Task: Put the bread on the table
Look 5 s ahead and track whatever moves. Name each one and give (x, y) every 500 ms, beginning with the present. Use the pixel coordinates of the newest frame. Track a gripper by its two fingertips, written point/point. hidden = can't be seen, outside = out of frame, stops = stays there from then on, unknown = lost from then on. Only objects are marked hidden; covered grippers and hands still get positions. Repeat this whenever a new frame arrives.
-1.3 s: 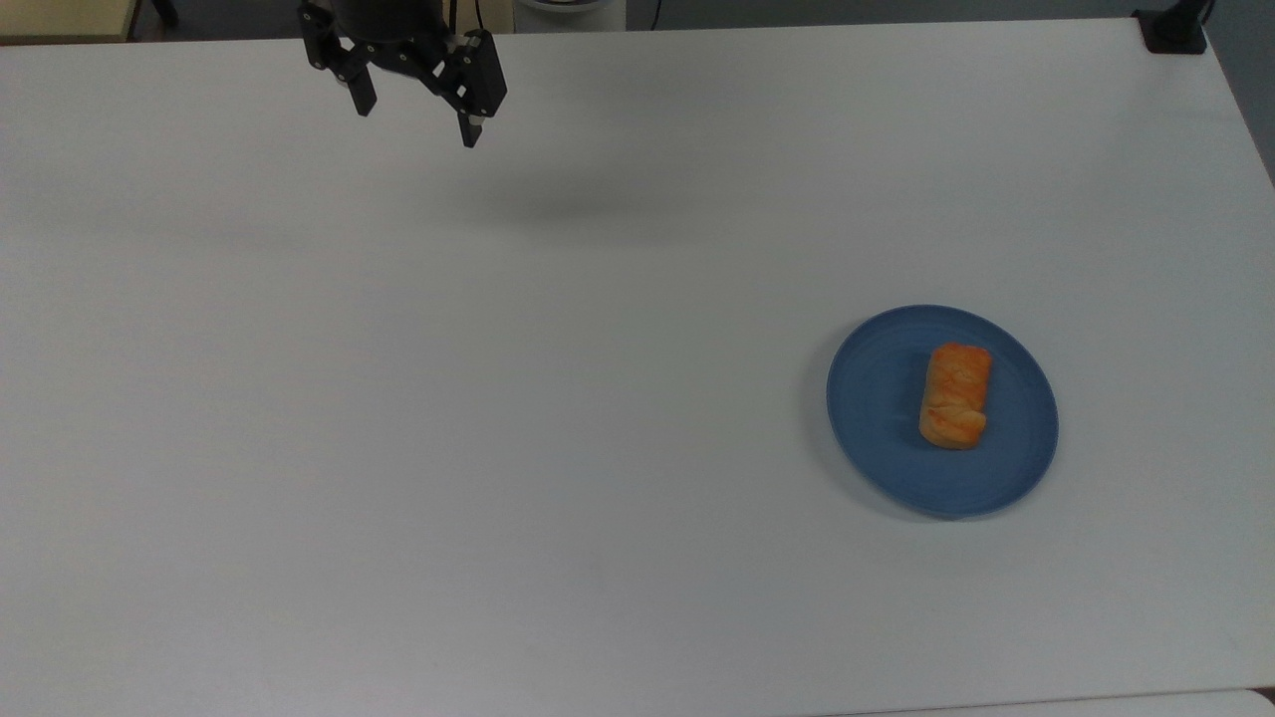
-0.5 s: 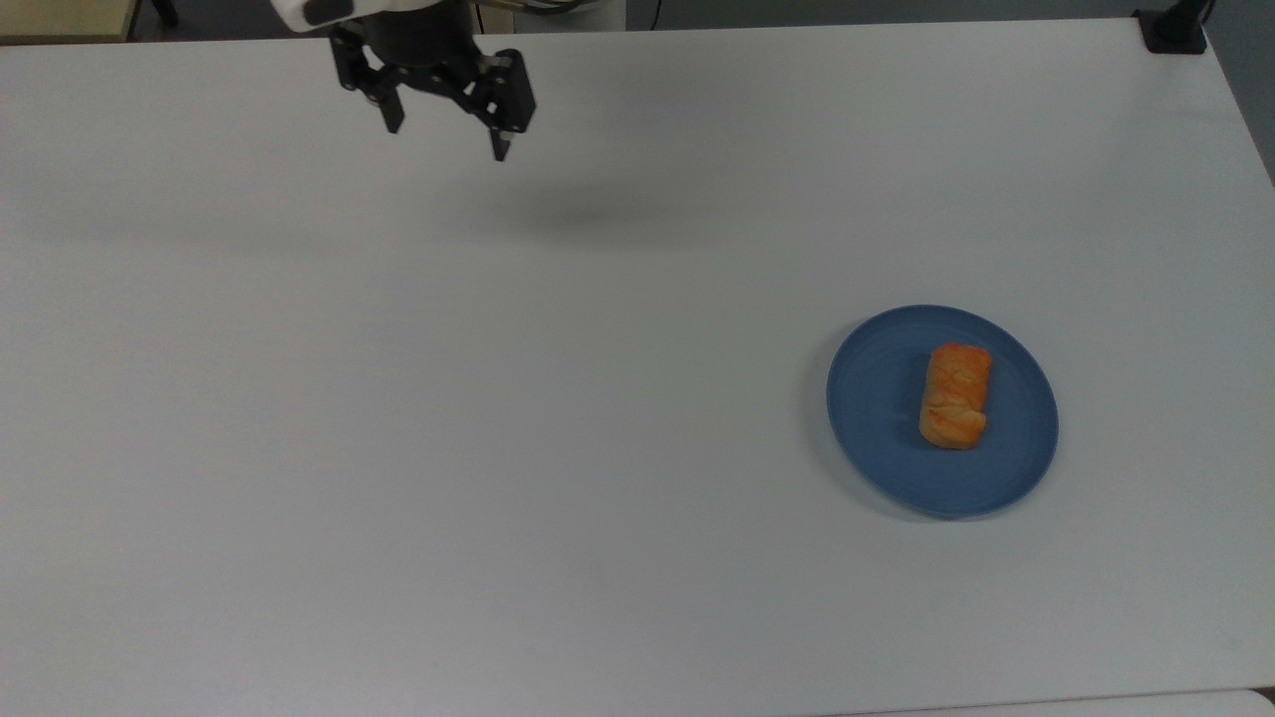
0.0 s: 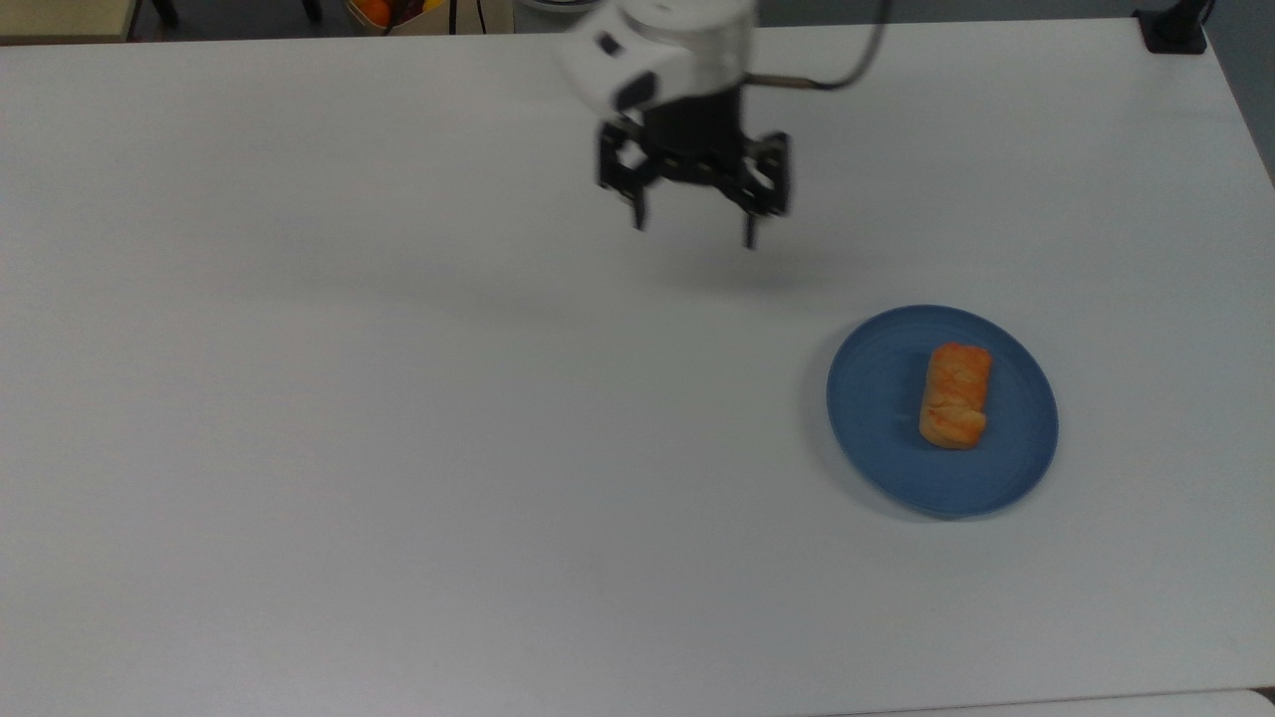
golden-brown bread roll: (956, 396) (956, 396) (956, 396) (956, 396) (956, 396) (953, 396) (944, 399) (937, 405) (911, 407) (782, 411) (613, 413)
gripper: (639, 221)/(739, 239) (827, 289)/(929, 303) (879, 337)/(973, 352) (890, 357)/(982, 371) (901, 368)/(992, 383) (904, 377)/(988, 392) (922, 394)/(956, 400) (932, 399)/(943, 401) (915, 404)/(928, 406) (789, 399)/(803, 401) (616, 406)/(630, 409)

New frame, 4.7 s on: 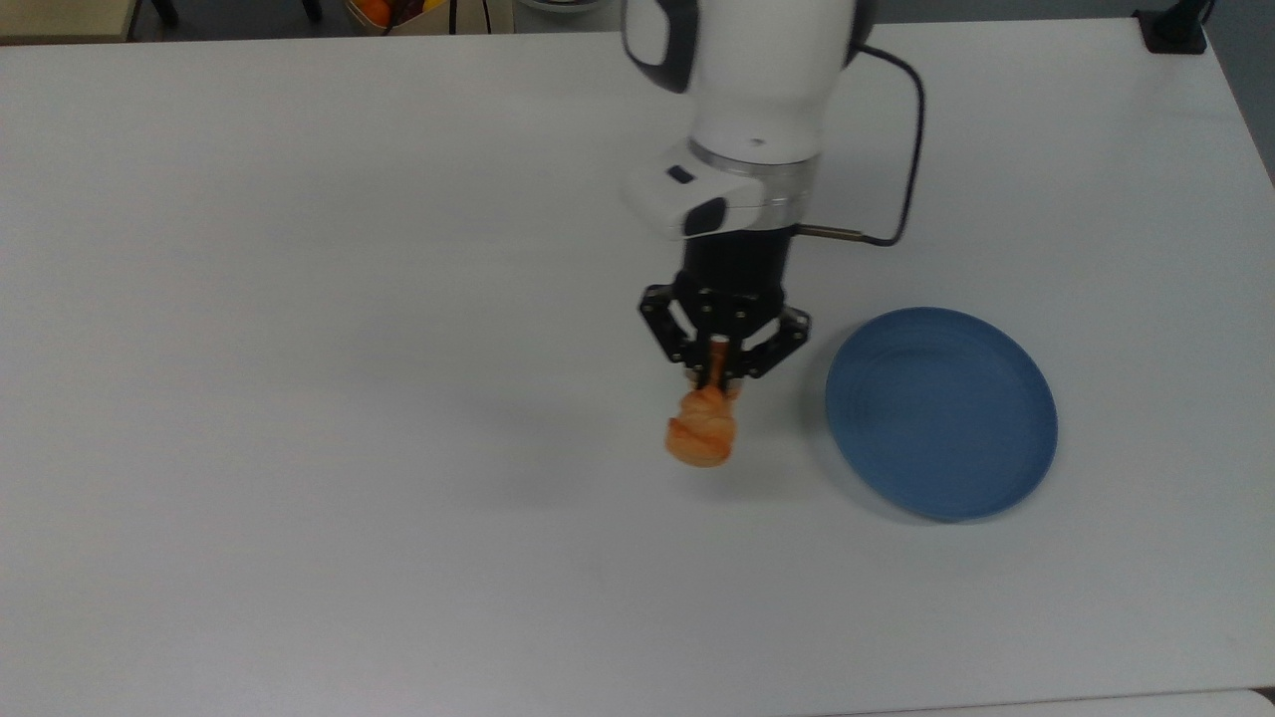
golden-brown bread roll: (705, 414) (543, 413) (384, 401) (224, 385) (166, 409) (157, 425) (161, 428) (152, 425) stops
gripper: (704, 404)/(718, 407) (548, 403)/(561, 406) (378, 393)/(391, 396) (221, 367)/(234, 371) (150, 400)/(160, 403) (158, 420)/(170, 423) (131, 411)/(186, 429) (80, 383)/(169, 411) (53, 370)/(144, 403) (170, 270)/(259, 304) (411, 110)/(513, 125)

